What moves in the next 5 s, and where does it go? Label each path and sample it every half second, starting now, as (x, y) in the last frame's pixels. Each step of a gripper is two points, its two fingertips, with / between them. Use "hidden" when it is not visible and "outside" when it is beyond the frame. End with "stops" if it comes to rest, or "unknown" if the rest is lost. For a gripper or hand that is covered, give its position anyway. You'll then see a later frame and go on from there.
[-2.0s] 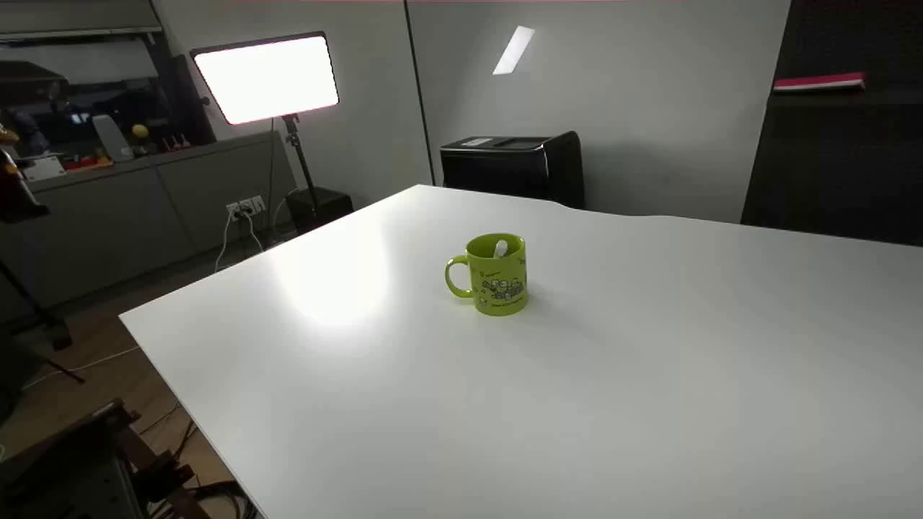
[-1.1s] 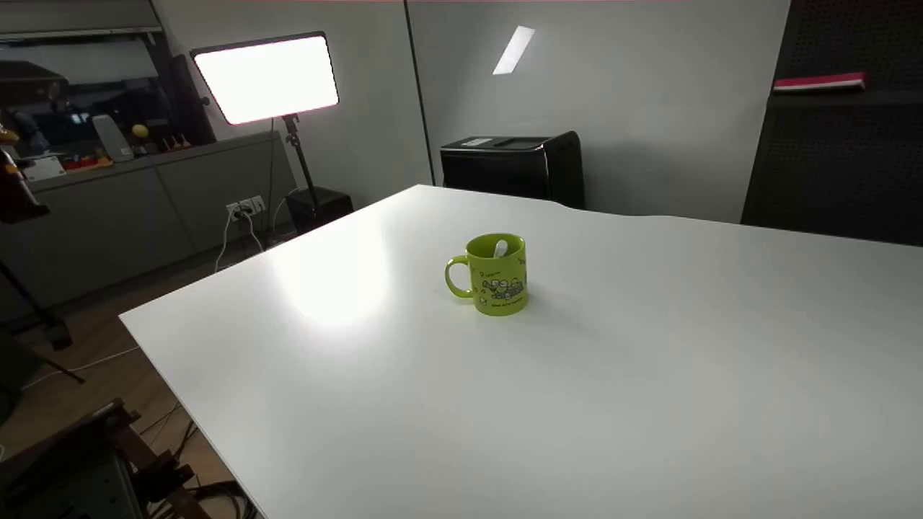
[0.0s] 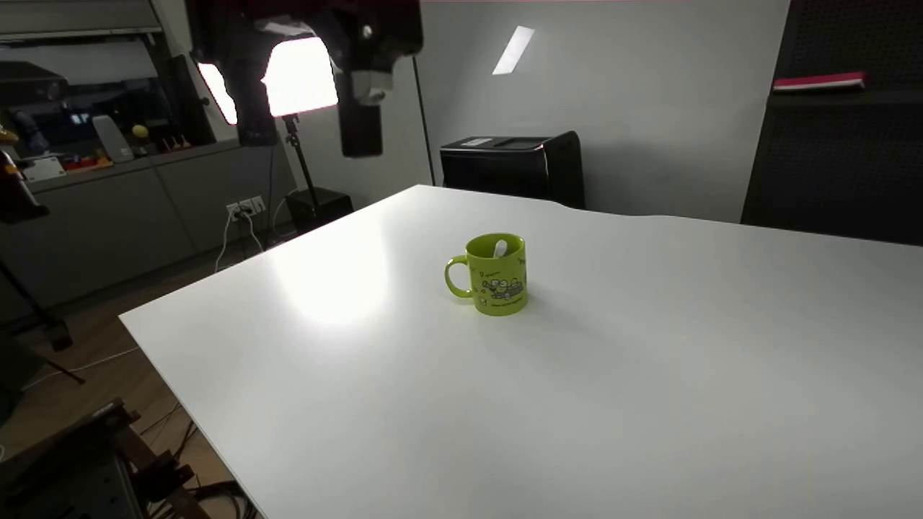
gripper: (363, 153)/(267, 144) (481, 161)/(383, 153) (506, 170)/(407, 160) (506, 170)/(407, 160) (472, 239)/(387, 220) (475, 283)/(401, 262) (502, 262)/(433, 252) (503, 260)/(436, 251) (502, 264)/(435, 255) (517, 293)/(449, 286) (561, 257)/(493, 257)

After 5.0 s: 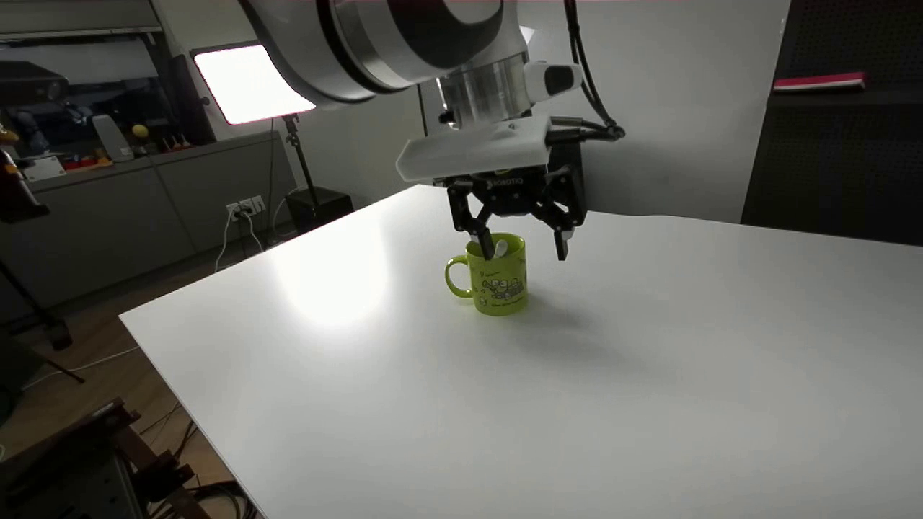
gripper: (561, 257)/(493, 257) (562, 251)/(498, 250) (554, 259)/(494, 256) (570, 239)/(509, 239) (569, 242)/(510, 238) (574, 242)/(518, 229) (555, 249)/(504, 227) (545, 255)/(496, 231) (541, 260)/(493, 234) (529, 262)/(500, 246) (516, 252)/(506, 246)

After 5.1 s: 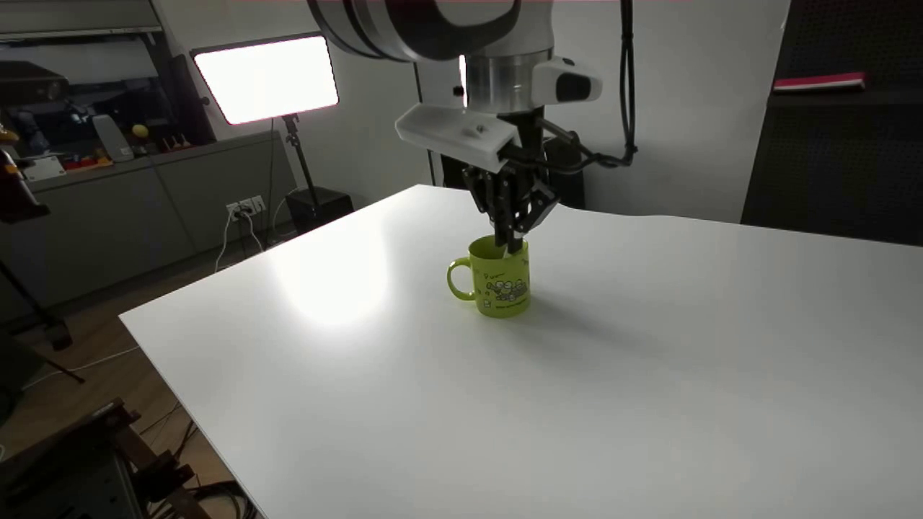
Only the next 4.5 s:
white marker with blue cap: (500, 272) (511, 254) (516, 215) (503, 191) (474, 181) (463, 211) (458, 242) (458, 263) (471, 278) (480, 290)
gripper: (515, 251)/(505, 246) (525, 225)/(515, 222) (526, 185)/(516, 184) (524, 152)/(514, 152) (488, 147)/(479, 146) (479, 182)/(470, 179) (478, 223)/(470, 219) (475, 236)/(467, 232) (487, 238)/(461, 225) (515, 213)/(467, 202)

